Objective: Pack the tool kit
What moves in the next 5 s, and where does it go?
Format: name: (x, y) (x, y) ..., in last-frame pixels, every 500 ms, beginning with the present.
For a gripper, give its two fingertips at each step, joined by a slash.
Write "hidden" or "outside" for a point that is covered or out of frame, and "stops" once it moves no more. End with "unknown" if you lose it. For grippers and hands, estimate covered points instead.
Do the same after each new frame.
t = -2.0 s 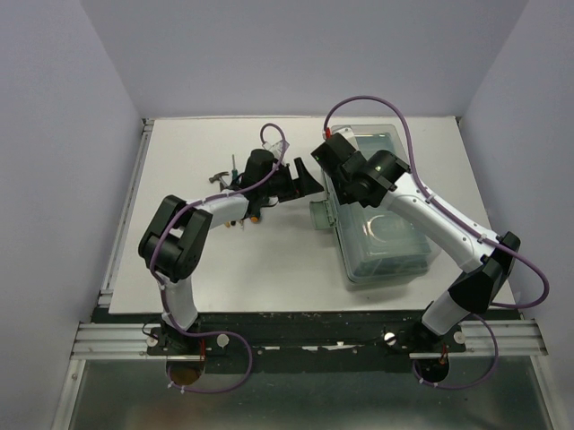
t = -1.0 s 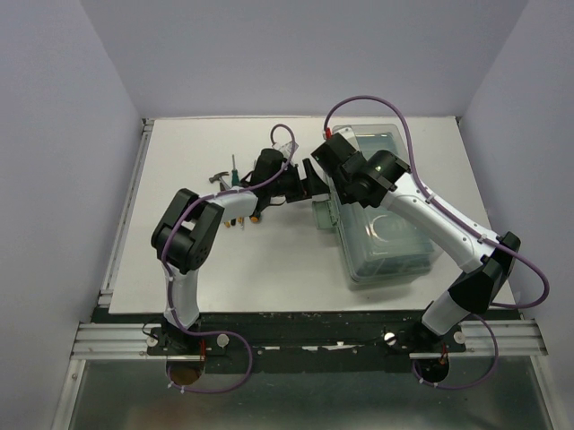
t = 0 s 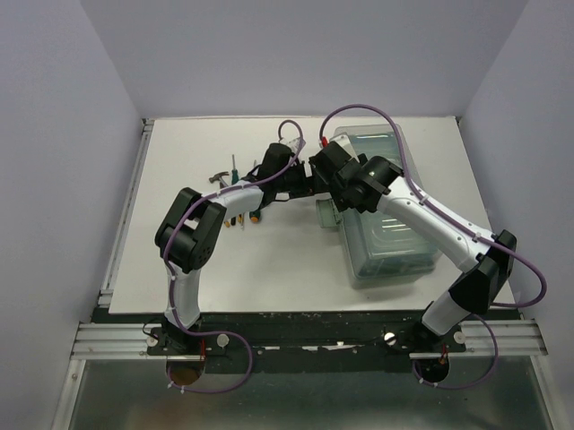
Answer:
green toolbox with clear lid: (384, 207) (385, 207) (394, 204) (398, 203) (398, 203) (398, 203) (361, 204) (344, 204) stops
robot's left gripper: (315, 192)/(333, 189) (315, 191)/(334, 188) (313, 194)/(332, 191) (316, 192)/(335, 189) (324, 186)/(342, 183) (323, 183)/(341, 180) (287, 181)/(306, 179) (250, 185)/(272, 179) (237, 174)/(260, 170) (247, 181)/(267, 173) (260, 188)/(279, 180)
robot's right gripper: (349, 198)/(370, 189) (352, 198)/(375, 188) (373, 189)/(398, 180) (391, 185)/(417, 177) (368, 199)/(391, 190) (368, 197)/(380, 193) (314, 197)/(325, 192) (305, 198)/(318, 192) (307, 197)/(319, 192) (311, 199)/(323, 193) (315, 196)/(326, 189)

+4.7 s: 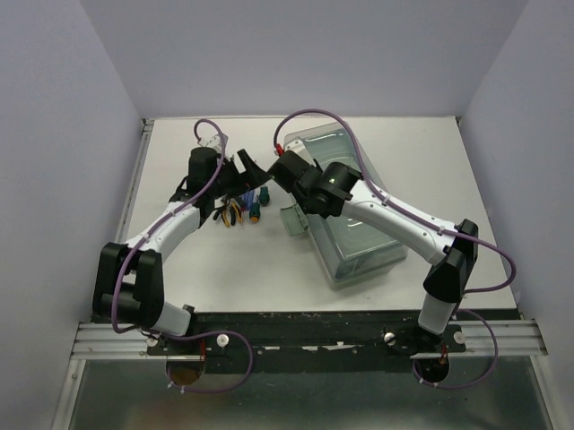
green toolbox with clear lid: (345, 205) (346, 205) (348, 204) (350, 203) (352, 202) (355, 200) (359, 198) (362, 198) (364, 197) stops
robot's left gripper: (250, 184)/(270, 176) (264, 190)/(282, 181) (274, 193)/(291, 184) (279, 192)/(295, 182) (282, 189)/(298, 180) (288, 182)/(303, 175) (295, 174)/(309, 169) (298, 171)/(312, 167) stops
robot's right gripper: (313, 198)/(324, 192) (316, 195)/(327, 188) (317, 193)/(328, 187) (327, 187)/(327, 187) (325, 190)/(333, 185) (317, 193)/(345, 175) (317, 195)/(340, 173) (315, 194)/(333, 171) (302, 209)/(311, 193) (305, 217)/(315, 202) (319, 216)/(327, 203)

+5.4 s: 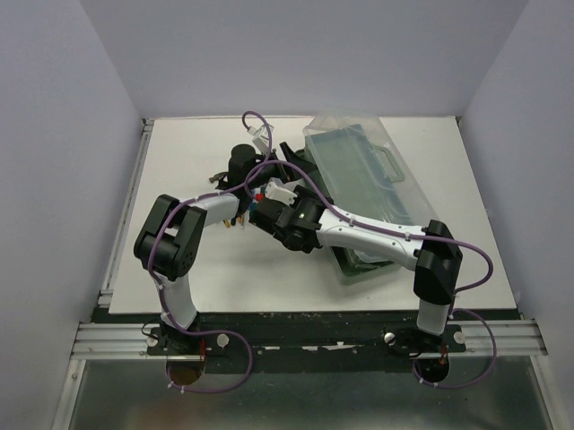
green toolbox with clear lid: (369, 196) (370, 196) (374, 194) stops
robot's left gripper: (302, 169)/(316, 166) (302, 169)/(316, 166) (297, 163)/(312, 162) (292, 161)/(308, 161) (302, 172)/(319, 171) (299, 181)/(316, 179) (302, 175)/(319, 173) (308, 171)/(326, 168) (307, 181)/(318, 179) (310, 180)/(319, 178) (313, 179)/(320, 178)
robot's right gripper: (324, 211)/(332, 199) (326, 208)/(335, 195) (336, 199)/(346, 186) (349, 194)/(360, 182) (347, 194)/(358, 183) (348, 195)/(359, 184) (347, 195)/(358, 185) (347, 196)/(357, 185) (347, 195)/(357, 184) (351, 195)/(360, 186) (327, 208)/(344, 193)

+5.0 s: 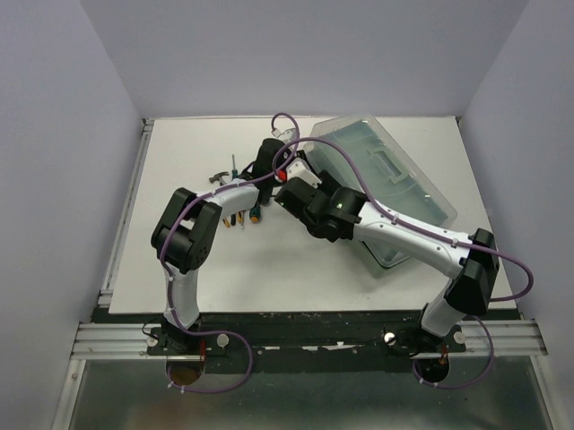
green toolbox with clear lid: (378, 195) (378, 195) (378, 195) (378, 195) (379, 195) (382, 193) (386, 190) (390, 188) (394, 181) (398, 175) (401, 173)
robot's right gripper: (328, 208)/(344, 193) (329, 213)/(346, 194) (330, 197)/(338, 184) (334, 199)/(341, 183) (347, 203)/(364, 180) (357, 199)/(376, 177) (366, 182)/(386, 164) (379, 167)/(402, 150) (401, 149)/(428, 136) (432, 129)/(462, 122) (450, 117)/(487, 109)

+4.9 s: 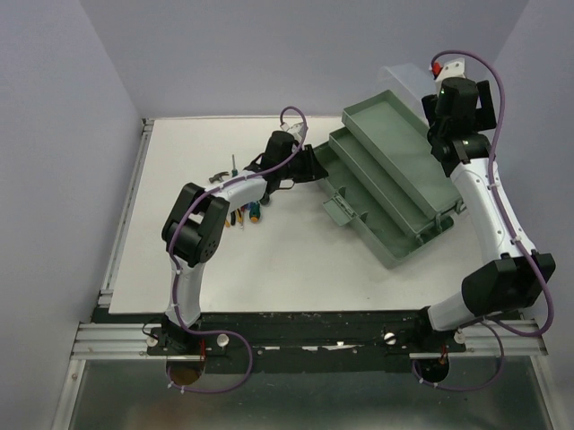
black-handled pliers: (224, 211) (224, 211) (224, 211) (224, 211) (224, 211) (224, 211) (226, 209) (249, 196) (289, 188) (315, 185) hidden
robot's left gripper: (319, 174)/(325, 173) (316, 172)/(321, 172) (306, 168)/(314, 167) (256, 123)/(283, 124) (212, 192)/(235, 192) (213, 206)/(229, 207) (220, 216)/(221, 216) (234, 208)/(235, 208) (288, 197)/(289, 197) (297, 200)/(305, 204) (238, 174)/(261, 177)
robot's right gripper: (450, 119)/(485, 112) (448, 119)/(486, 108) (440, 129)/(482, 123) (401, 160)/(434, 153) (335, 196)/(353, 187) (316, 206)/(332, 198) (318, 206)/(334, 198) (312, 208)/(331, 200) (298, 207)/(311, 203) (308, 202)/(308, 202) (389, 167)/(389, 167)

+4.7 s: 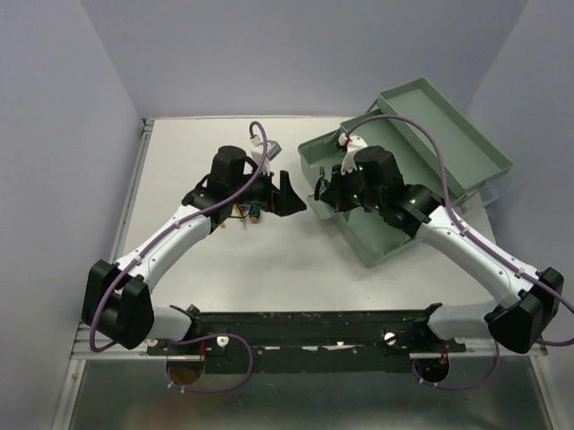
black-handled pliers: (323, 185) hidden hidden (406, 188) (406, 188) (406, 188) hidden hidden hidden hidden (406, 188)
yellow-handled long-nose pliers: (230, 207) (230, 207) (230, 207) (230, 207) (229, 207) (227, 206) (235, 188) (262, 168) (310, 181) (326, 176) hidden
long green screwdriver: hidden hidden (235, 173) (235, 173) (236, 173) (242, 174) (248, 175) (248, 175) hidden hidden hidden
small claw hammer: hidden hidden (225, 191) (225, 191) (225, 191) (220, 190) (212, 191) (208, 193) stops
robot's left gripper: (287, 197)/(305, 205) (236, 177)/(259, 179) (227, 190)/(252, 189) (205, 209)/(232, 211) (214, 221)/(224, 222) (220, 222)/(220, 222) (201, 203)/(201, 203) (247, 190)/(247, 190) (297, 201)/(297, 201) (292, 186)/(314, 193) (236, 175)/(263, 179)
robot's right gripper: (326, 194)/(326, 194) (407, 169)/(407, 169) (415, 174)/(418, 173) (405, 180)/(423, 171) (408, 179)/(428, 171) (409, 180)/(429, 172) (390, 183)/(411, 177) (320, 188)/(338, 184) (298, 189)/(311, 187) (326, 175)/(328, 174) (403, 160)/(405, 158)

